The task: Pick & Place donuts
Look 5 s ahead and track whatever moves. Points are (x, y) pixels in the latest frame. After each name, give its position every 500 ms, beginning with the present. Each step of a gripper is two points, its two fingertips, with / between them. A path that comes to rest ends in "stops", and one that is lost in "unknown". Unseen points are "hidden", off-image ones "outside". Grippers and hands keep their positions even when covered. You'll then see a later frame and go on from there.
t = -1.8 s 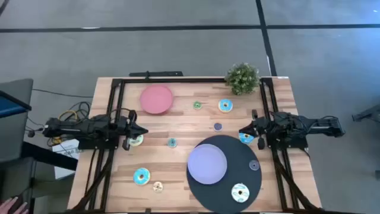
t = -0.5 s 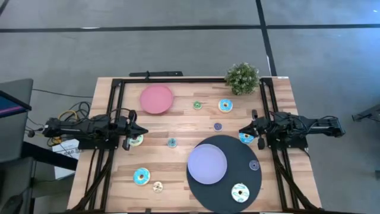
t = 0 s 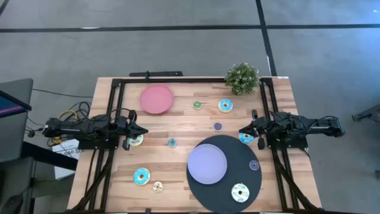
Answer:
large pale green striped donut: (135, 139) (135, 139) (135, 139) (135, 139) (135, 139) (135, 139) (135, 139) (135, 139) (135, 139) (135, 139) (144, 133)
robot's left gripper: (148, 132)/(148, 132) (148, 130)/(148, 130) (149, 126)/(149, 126) (151, 120)/(151, 120) (153, 122)/(153, 122) (134, 131)/(135, 132) (132, 132)/(137, 138) (129, 130)/(134, 136) (129, 133)/(134, 139) (130, 135)/(134, 139) (138, 132)/(142, 135)

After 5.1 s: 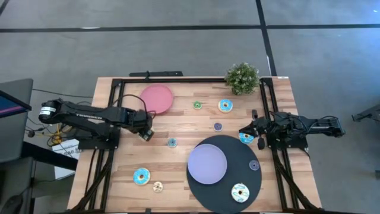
large pale green striped donut: (145, 132) (158, 109) (156, 95) (154, 91) stops
robot's left gripper: (143, 128)/(146, 131) (155, 105)/(159, 108) (153, 91)/(156, 94) (150, 87)/(153, 90) (152, 85)/(155, 89) (150, 87)/(154, 91) (149, 78)/(153, 83) (170, 87)/(170, 88) (205, 114)/(205, 114) (203, 128)/(203, 128) (172, 130)/(172, 130)
robot's right gripper: (239, 131)/(239, 131) (239, 131)/(239, 131) (239, 131)/(239, 131) (239, 131)/(239, 131) (239, 131)/(239, 131) (239, 131)/(239, 131) (239, 131)/(239, 131) (239, 131)/(239, 131) (239, 131)/(239, 131) (239, 131)/(239, 131) (234, 122)/(234, 122)

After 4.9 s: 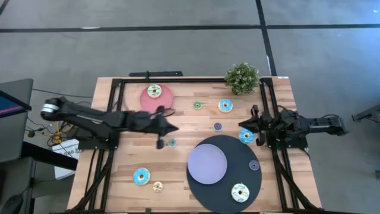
robot's left gripper: (178, 129)/(178, 129) (158, 129)/(158, 129) stops
robot's right gripper: (238, 124)/(238, 124) (224, 116)/(224, 116) (222, 124)/(227, 121) (215, 128)/(226, 122) (213, 130)/(223, 124) (213, 131)/(223, 125) (214, 128)/(222, 123) (215, 128)/(222, 124) (215, 130)/(221, 126) (209, 135)/(214, 132) (205, 156)/(212, 154)

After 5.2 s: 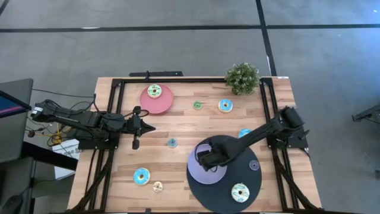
robot's left gripper: (156, 129)/(156, 129) (156, 129)/(156, 129) (156, 127)/(156, 127) (156, 124)/(156, 132) (160, 128)/(163, 135) (139, 148)/(146, 152) (131, 163)/(141, 167) (131, 171)/(141, 176) stops
robot's right gripper: (208, 155)/(215, 153) (208, 153)/(216, 151) (207, 153)/(216, 150) (215, 147)/(223, 143) (233, 134)/(238, 131) (242, 122)/(245, 120) stops

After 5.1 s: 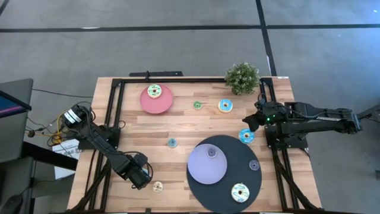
large blue sprinkled donut: (141, 176) (148, 167) (151, 151) (150, 123) (149, 105) stops
robot's left gripper: (133, 171)/(140, 177) (134, 173)/(139, 176) (155, 141)/(159, 143) (149, 105)/(154, 107) (146, 102)/(149, 105) (146, 100)/(150, 103) (146, 100)/(151, 104) (141, 94)/(149, 100) (151, 92)/(154, 95) (161, 132)/(161, 132) (166, 143)/(166, 143)
robot's right gripper: (243, 120)/(245, 119) (243, 120)/(245, 119) (243, 120)/(245, 118) (243, 120)/(245, 118) (243, 116)/(245, 115) (242, 112)/(245, 111) (242, 110)/(245, 109) (242, 110)/(245, 109) (242, 110)/(245, 109) (239, 110)/(242, 109) (210, 113)/(215, 109)

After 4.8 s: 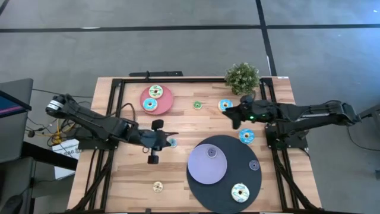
robot's left gripper: (172, 145)/(172, 145) (156, 139)/(156, 139) (147, 135)/(147, 135) (147, 135)/(147, 135) (147, 135)/(147, 135) (147, 135)/(147, 135) (147, 134)/(147, 134) (149, 120)/(149, 120) (149, 119)/(149, 119) (149, 123)/(149, 123) (149, 124)/(149, 124)
robot's right gripper: (222, 112)/(225, 110) (195, 111)/(203, 105) (190, 107)/(200, 104) (192, 104)/(202, 101) (192, 107)/(201, 104) (194, 107)/(202, 104) (196, 109)/(203, 105) (205, 129)/(212, 123) (207, 153)/(216, 149) (212, 170)/(220, 166) (213, 165)/(221, 161)

